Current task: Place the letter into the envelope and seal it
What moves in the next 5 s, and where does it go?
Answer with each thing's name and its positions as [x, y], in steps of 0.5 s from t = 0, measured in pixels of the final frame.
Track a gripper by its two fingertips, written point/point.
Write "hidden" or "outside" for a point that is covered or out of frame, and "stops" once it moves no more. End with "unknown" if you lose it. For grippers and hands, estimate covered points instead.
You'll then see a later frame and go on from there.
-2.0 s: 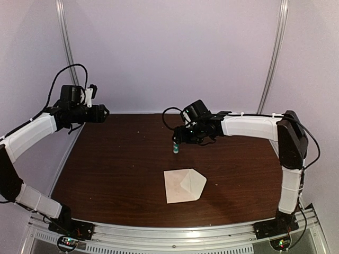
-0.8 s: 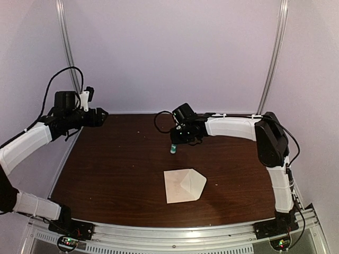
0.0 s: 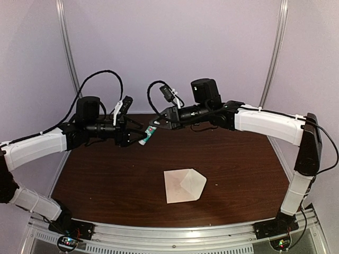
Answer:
green and white glue stick: [148, 134] [149, 135] [150, 135] [151, 134] [125, 116] [111, 106] [109, 104] [109, 104] [124, 100] [146, 101] [166, 112]
small white glue cap: [156, 123] [157, 124] [159, 124] [174, 110] [197, 125] hidden hidden [223, 156] stops
robot's left gripper: [143, 127]/[147, 136] [150, 135]/[151, 139] [152, 136]/[153, 138] [152, 136]/[153, 138] [129, 120]/[131, 122] [111, 106]/[113, 107] [111, 106]/[114, 107] [111, 106]/[114, 107] [121, 96]/[123, 95] [155, 108]/[156, 108] [170, 114]/[170, 115]
robot's right gripper: [151, 124]/[153, 124] [150, 125]/[152, 125] [155, 124]/[157, 125] [171, 108]/[172, 109] [192, 121]/[195, 121] [215, 144]/[219, 144] [219, 153]/[225, 153] [218, 153]/[230, 154] [209, 118]/[220, 120] [183, 101]/[187, 103] [163, 108]/[164, 109]

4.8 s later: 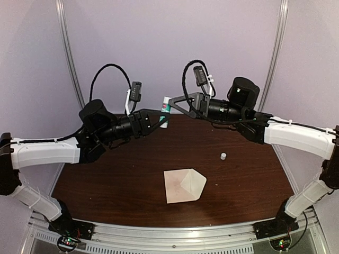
green and white glue stick: [165, 112] [166, 112] [166, 111] [168, 115] [169, 119] [170, 120] [171, 121] [172, 122] [170, 126] [168, 131] [170, 127]
robot's left gripper: [169, 114]/[169, 115] [170, 114]/[170, 115] [171, 114]/[171, 115] [173, 119]/[173, 119] [173, 119]/[173, 120] [171, 126]/[171, 129] [171, 132]/[171, 133] [171, 132]/[171, 133] [167, 133]/[169, 133] [167, 140]/[170, 140] [172, 135]/[174, 135]
robot's right gripper: [169, 103]/[170, 104] [163, 106]/[163, 107] [163, 105]/[163, 106] [163, 104]/[163, 105] [163, 105]/[163, 105] [164, 107]/[165, 108] [165, 108]/[166, 109] [166, 109]/[166, 109] [164, 113]/[168, 113] [165, 121]/[170, 122] [182, 100]/[194, 105]

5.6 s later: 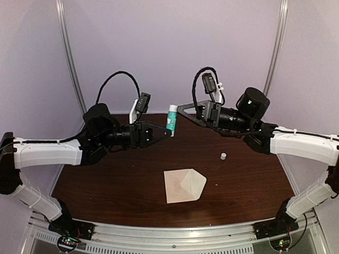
green and white glue stick: [172, 121] [171, 122] [170, 122] [168, 128] [168, 124] [168, 121] [166, 123] [166, 122] [166, 122] [168, 123] [168, 118]
robot's left gripper: [172, 132]/[171, 133] [171, 133]/[170, 134] [169, 132]/[171, 133] [165, 137]/[168, 138] [166, 134]/[168, 135] [165, 133]/[165, 135] [165, 134]/[164, 136] [166, 130]/[166, 132] [163, 131]/[166, 132] [165, 133]/[168, 134] [165, 126]/[167, 127]
robot's right gripper: [178, 110]/[176, 111] [170, 117]/[168, 117] [167, 117]/[168, 118] [168, 123]/[171, 124] [180, 109]/[188, 111] [180, 113]/[180, 114] [166, 114]/[164, 114] [166, 113]/[166, 112] [166, 114]/[168, 115] [168, 117]/[171, 118] [184, 110]/[188, 112]

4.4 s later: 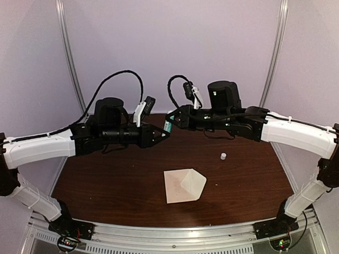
green and white glue stick: [168, 124] [168, 119] [171, 120] [173, 122] [168, 123] [160, 126] [160, 124] [166, 118] [170, 122] [168, 123] [165, 125]
robot's left gripper: [165, 133]/[168, 134] [164, 127]/[166, 128] [171, 134]/[171, 135] [173, 134]/[172, 136] [165, 134]/[167, 135] [152, 137]/[156, 138] [154, 132]/[157, 132] [163, 128]/[164, 130] [168, 133]/[168, 134] [167, 133]/[168, 134] [159, 135]/[162, 135]
robot's right gripper: [168, 118]/[171, 118] [182, 111]/[188, 113] [182, 113]/[176, 112] [173, 116]/[171, 117] [168, 119]/[169, 120] [156, 122]/[159, 124] [169, 116]/[175, 121] [175, 110]/[173, 111] [172, 112]/[169, 112] [168, 112]/[168, 112] [164, 117]/[167, 119]

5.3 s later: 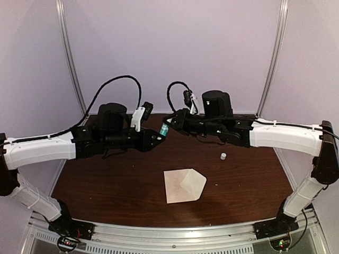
green and white glue stick: [165, 129] [170, 126] [174, 126] [174, 127] [175, 127] [170, 131] [165, 133] [166, 121] [167, 119] [167, 120] [169, 124]
robot's left gripper: [160, 137]/[163, 138] [165, 135]/[168, 136] [170, 137]/[171, 138] [171, 138]/[172, 139] [172, 138]/[172, 140] [163, 136]/[166, 137] [160, 142]/[164, 143] [164, 130]/[166, 131] [164, 131]/[164, 132] [165, 132]/[165, 133] [167, 135]/[167, 137]
robot's right gripper: [164, 120]/[168, 122] [180, 100]/[188, 106] [185, 108]/[184, 109] [176, 118]/[174, 118] [173, 118]/[173, 118] [166, 117]/[169, 118] [164, 124]/[169, 127] [182, 102]/[188, 106] [175, 116]/[173, 116] [172, 113]/[169, 113] [169, 112]/[167, 112]

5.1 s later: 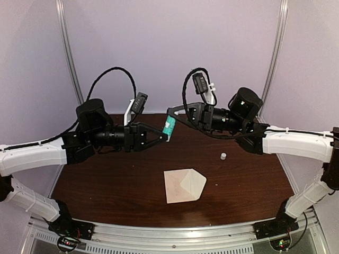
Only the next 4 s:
green and white glue stick: [169, 124] [165, 123] [160, 130] [160, 123] [160, 119] [161, 121] [161, 122] [157, 126] [153, 130]
robot's left gripper: [167, 135]/[167, 137] [161, 132]/[163, 133] [155, 139]/[159, 140] [155, 131]/[157, 132] [158, 130]/[157, 132] [161, 135]/[160, 137] [159, 134]/[159, 136] [149, 131]/[151, 132] [147, 142]/[151, 143]
robot's right gripper: [168, 113]/[167, 112] [164, 111]/[167, 112] [160, 120]/[163, 122] [171, 106]/[178, 112] [178, 112]/[173, 111] [167, 117]/[163, 116] [162, 117]/[161, 116] [150, 116]/[153, 117] [148, 128]/[151, 130]

